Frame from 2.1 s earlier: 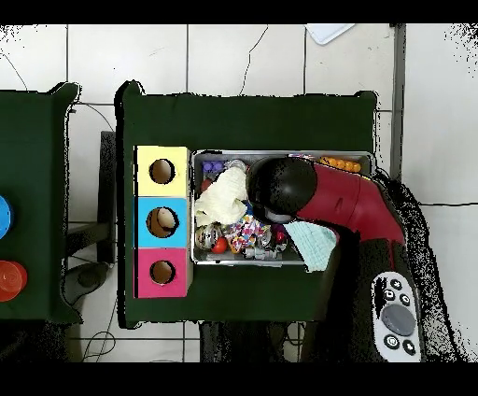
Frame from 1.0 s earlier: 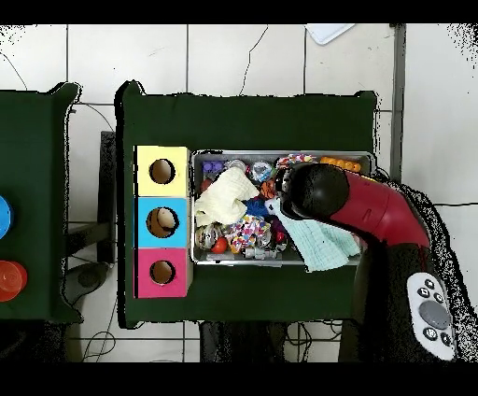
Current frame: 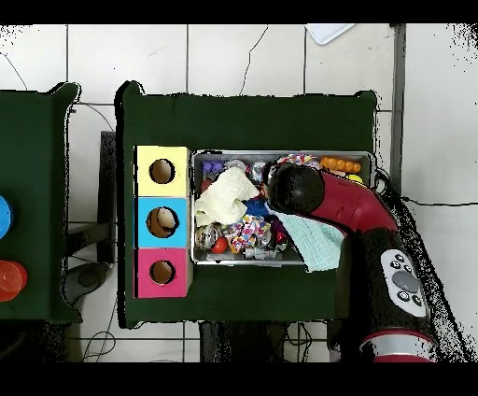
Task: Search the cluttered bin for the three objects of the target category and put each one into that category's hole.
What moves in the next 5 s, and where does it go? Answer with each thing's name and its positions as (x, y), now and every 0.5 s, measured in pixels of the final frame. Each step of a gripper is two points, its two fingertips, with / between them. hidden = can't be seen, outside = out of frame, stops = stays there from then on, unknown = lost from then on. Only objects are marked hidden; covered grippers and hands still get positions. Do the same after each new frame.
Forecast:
multicoloured patterned cloth: (294, 167) (294, 167) (294, 167) (294, 167) (294, 167) (299, 166) (304, 165) stops
gripper: (275, 171)/(290, 173) (267, 170)/(282, 172) (253, 176)/(266, 178) (245, 178)/(258, 179) (251, 176)/(264, 175) (264, 162)/(278, 160) (274, 159)/(287, 159) (274, 163)/(287, 165) (265, 163)/(279, 164) (267, 155)/(282, 156) (265, 161)/(278, 164)

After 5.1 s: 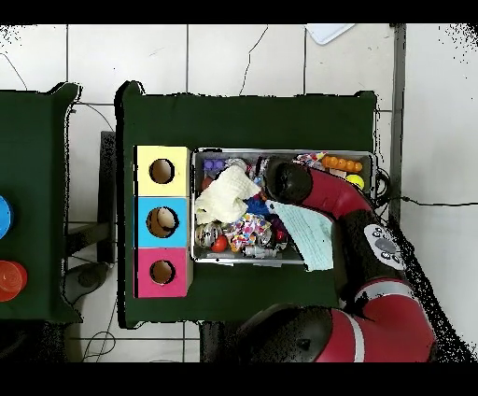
gripper: (263, 163)/(276, 165) (252, 172)/(265, 174) (250, 174)/(263, 177) (248, 174)/(261, 176) (248, 174)/(260, 176) (249, 176)/(249, 176) (247, 183)/(247, 183) (242, 203)/(242, 203) (249, 197)/(249, 197) (258, 170)/(273, 171) (261, 167)/(275, 167)

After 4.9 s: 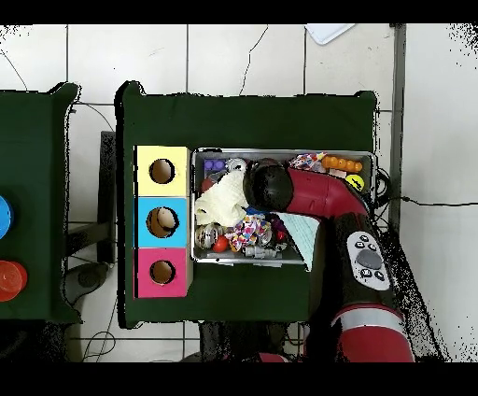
gripper: (261, 168)/(275, 168) (259, 180)/(273, 180) (258, 185)/(272, 185) (262, 184)/(275, 183) (267, 175)/(281, 175) (274, 171)/(288, 172) (274, 172)/(288, 172) (267, 178)/(281, 179) (263, 179)/(277, 179) stops

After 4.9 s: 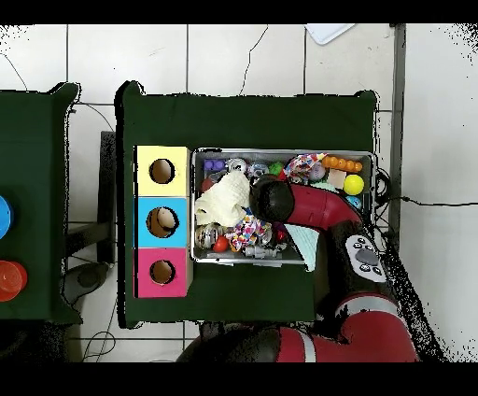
gripper: (261, 181)/(275, 182) (261, 180)/(275, 181) (264, 174)/(278, 174) (266, 174)/(280, 175) (269, 176)/(283, 177) (264, 175)/(278, 175) (259, 171)/(273, 172) (265, 158)/(279, 158) (266, 160)/(280, 160) (263, 167)/(277, 167) (260, 173)/(274, 174)

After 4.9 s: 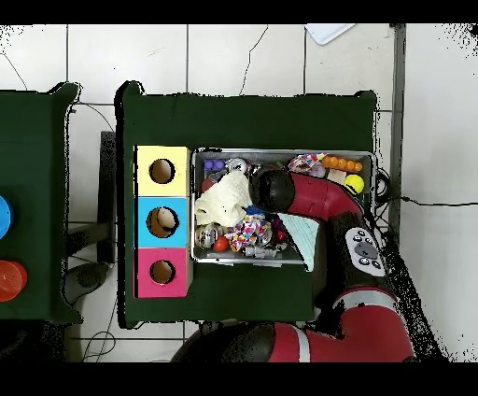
gripper: (261, 171)/(275, 172) (260, 174)/(274, 175) (258, 180)/(271, 180) (259, 180)/(270, 181) (264, 181)/(264, 181) (260, 181)/(260, 181) (253, 180)/(253, 180) (243, 187)/(243, 187) (222, 208)/(222, 208) (200, 226)/(200, 226) (196, 224)/(196, 224)

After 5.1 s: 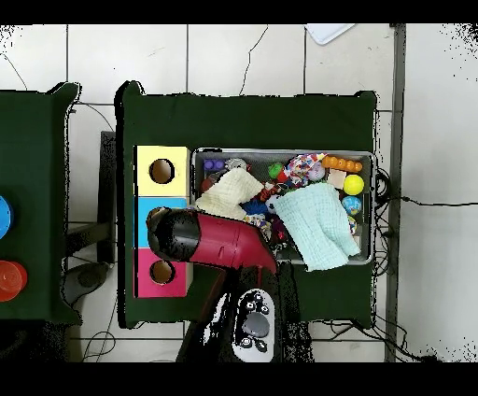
gripper: (199, 223)/(199, 223) (199, 223)/(199, 223) (195, 225)/(195, 225) (196, 226)/(196, 226) (191, 228)/(191, 228) (180, 229)/(180, 229) (172, 219)/(172, 219) (167, 217)/(169, 217) (161, 212)/(176, 217) (161, 212)/(175, 217) (159, 217)/(175, 223)

